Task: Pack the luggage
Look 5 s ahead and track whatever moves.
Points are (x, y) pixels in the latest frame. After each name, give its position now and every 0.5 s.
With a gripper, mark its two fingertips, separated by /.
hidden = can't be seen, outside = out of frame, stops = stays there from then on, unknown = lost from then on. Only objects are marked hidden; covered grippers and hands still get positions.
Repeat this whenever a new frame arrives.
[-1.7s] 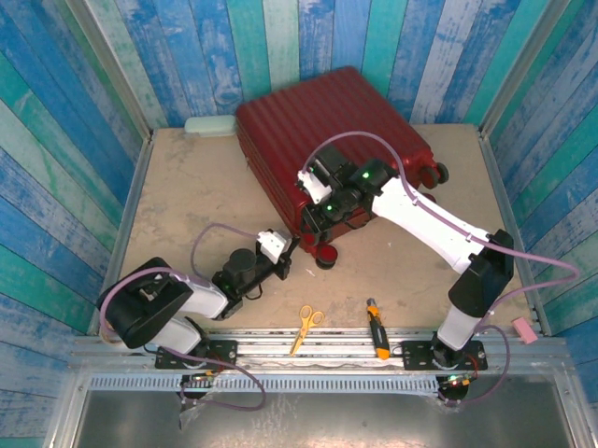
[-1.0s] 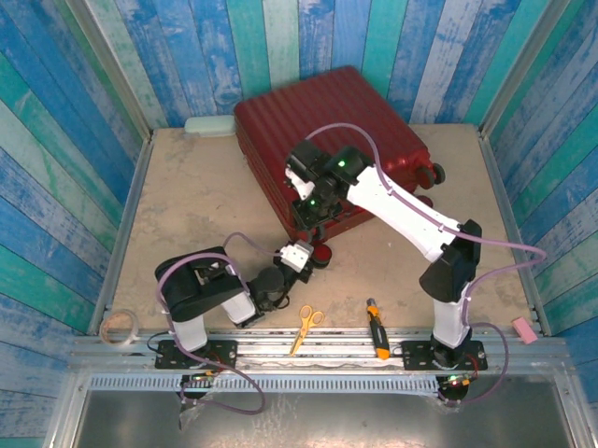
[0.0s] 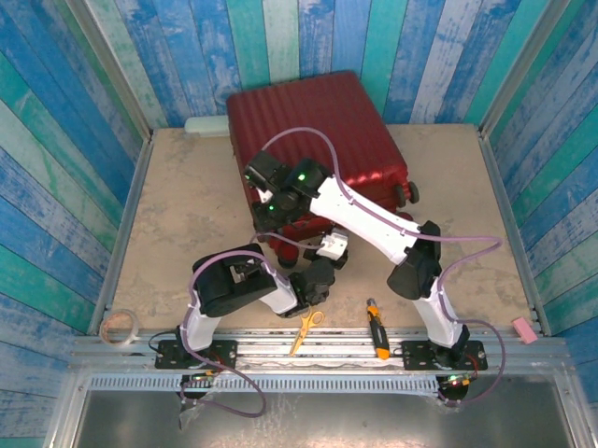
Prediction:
red suitcase: (315, 156) (314, 157) (312, 158) (310, 159) (302, 161) (282, 166) (278, 167) (267, 167) (254, 168) stops
robot's left gripper: (334, 229)/(334, 229) (339, 229)/(340, 229) (343, 229)/(343, 230) (343, 230)/(343, 230) (341, 231)/(342, 231) (346, 231)/(346, 231) (361, 226)/(361, 226) (370, 217)/(383, 224) (385, 240)/(405, 264) (322, 192)/(361, 208) (301, 212)/(338, 225)
robot's right gripper: (255, 228)/(270, 223) (248, 229)/(268, 216) (373, 174)/(404, 167) (386, 196)/(411, 189) (382, 207)/(397, 200) (345, 218)/(361, 213) (337, 219)/(353, 216) (330, 215)/(347, 211) (327, 187)/(356, 179) (383, 183)/(413, 178) (363, 222)/(384, 213)

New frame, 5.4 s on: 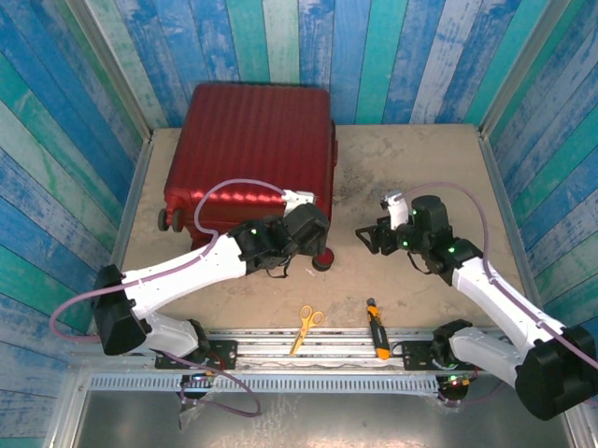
robot's left gripper: (293, 228)/(323, 232) (310, 226)/(327, 227) (310, 226)/(327, 226) (304, 224)/(322, 225) (305, 225)/(322, 226) (301, 221)/(318, 222) (301, 222)/(318, 223) (302, 222)/(319, 223) (300, 220)/(317, 220) stops
robot's right gripper: (357, 232)/(376, 222) (342, 246)/(360, 234) (320, 260)/(334, 246) (349, 224)/(363, 220) (321, 251)/(338, 239) (315, 239)/(331, 232) (358, 210)/(378, 207) (321, 243)/(337, 234) (308, 237)/(319, 231) (313, 228)/(314, 228) (320, 225)/(321, 225)

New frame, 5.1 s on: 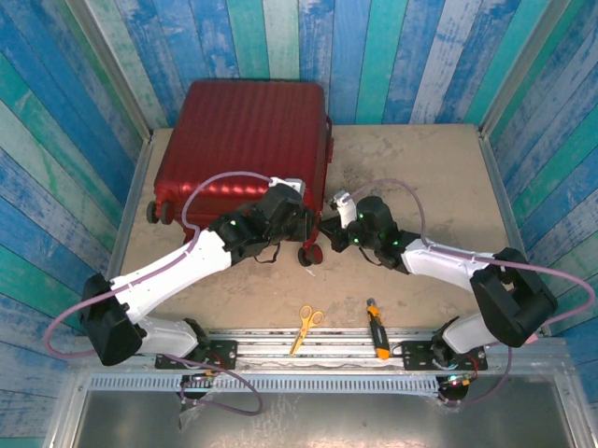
red suitcase: (247, 163) (246, 164) (246, 164) (246, 164) (246, 164) (246, 164) (247, 165) (252, 167) (261, 168) (266, 167) (276, 171)
robot's left gripper: (298, 217)/(315, 219) (293, 223)/(310, 226) (293, 224)/(309, 228) (292, 225)/(309, 229) (291, 226)/(307, 231) (290, 227)/(307, 232) (291, 228)/(307, 233) (293, 235)/(309, 243) (295, 240)/(311, 251) (293, 238)/(307, 253) (278, 240)/(297, 275)
robot's right gripper: (321, 225)/(322, 224) (350, 211)/(351, 211) (335, 232)/(348, 220) (320, 226)/(328, 210) (315, 226)/(317, 216) (316, 226)/(316, 226) (320, 209)/(320, 209) (336, 164)/(336, 164) (353, 142)/(353, 142) (360, 138)/(360, 138) (396, 123)/(407, 122)

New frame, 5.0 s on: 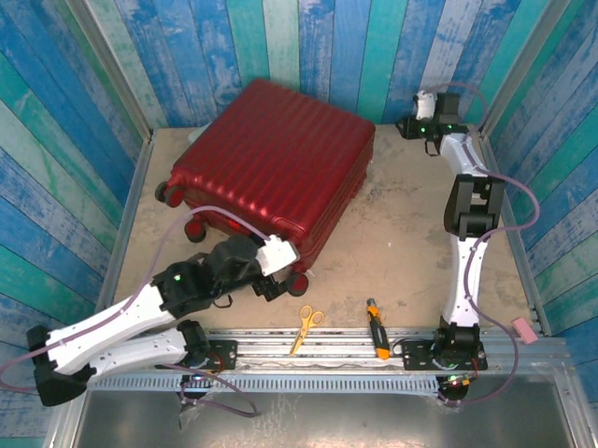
red suitcase: (276, 171) (276, 171) (275, 172) (278, 171) (281, 166) (283, 162) stops
robot's left gripper: (279, 240)/(297, 275) (177, 221)/(216, 212) (180, 245)/(199, 234) (187, 208)/(210, 198) (178, 176)/(209, 169) (162, 184)/(196, 168) (192, 177)/(229, 190) (206, 203)/(222, 228) (208, 200)/(218, 220) (215, 202)/(220, 217) (217, 202)/(222, 218)
robot's right gripper: (395, 123)/(406, 122) (370, 121)/(376, 119) (355, 124)/(357, 122) (357, 149)/(358, 147) (363, 162)/(368, 158) (404, 172)/(416, 172) (400, 183)/(415, 178) (401, 192)/(417, 186) (400, 193)/(416, 186) (390, 201)/(404, 191) (382, 207)/(394, 195)

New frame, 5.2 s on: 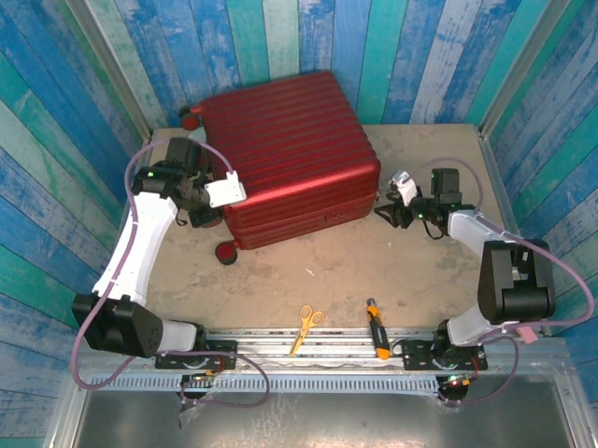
robot's left gripper: (218, 202)/(222, 218) (219, 202)/(224, 217) (221, 202)/(225, 217) (223, 202)/(228, 217) (224, 203)/(229, 218) (234, 204)/(238, 219) (233, 203)/(238, 218) (236, 204)/(239, 218) (236, 204)/(239, 218) (236, 204)/(240, 218) (212, 181)/(237, 206)
robot's right gripper: (375, 210)/(386, 198) (372, 200)/(377, 194) (378, 196)/(378, 196) (375, 200)/(375, 200) (372, 203)/(372, 203) (381, 193)/(381, 193) (384, 189)/(384, 189) (387, 179)/(387, 179) (382, 164)/(382, 164) (372, 146)/(372, 146) (380, 122)/(390, 121)

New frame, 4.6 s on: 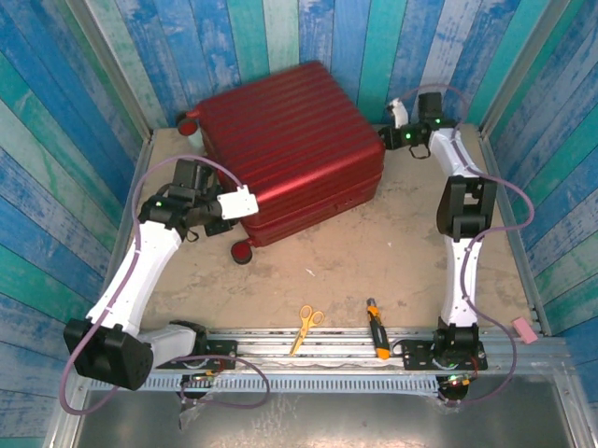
red suitcase: (287, 152) (286, 152) (283, 153) (274, 158) (264, 163) (258, 166) stops
robot's left gripper: (235, 204)/(239, 218) (193, 169)/(226, 187) (158, 171)/(185, 159) (178, 142)/(202, 133) (211, 111)/(239, 107) (168, 117)/(206, 109) (153, 169)/(190, 155) (162, 173)/(197, 158) (165, 171)/(200, 157) (174, 164)/(205, 152) (194, 153)/(225, 146)
robot's right gripper: (372, 139)/(376, 138) (379, 119)/(388, 118) (357, 135)/(364, 132) (356, 159)/(363, 154) (327, 193)/(333, 184) (341, 206)/(353, 192) (331, 202)/(340, 188) (329, 210)/(333, 201) (333, 200)/(333, 200) (332, 205)/(337, 196) (331, 200)/(333, 193)

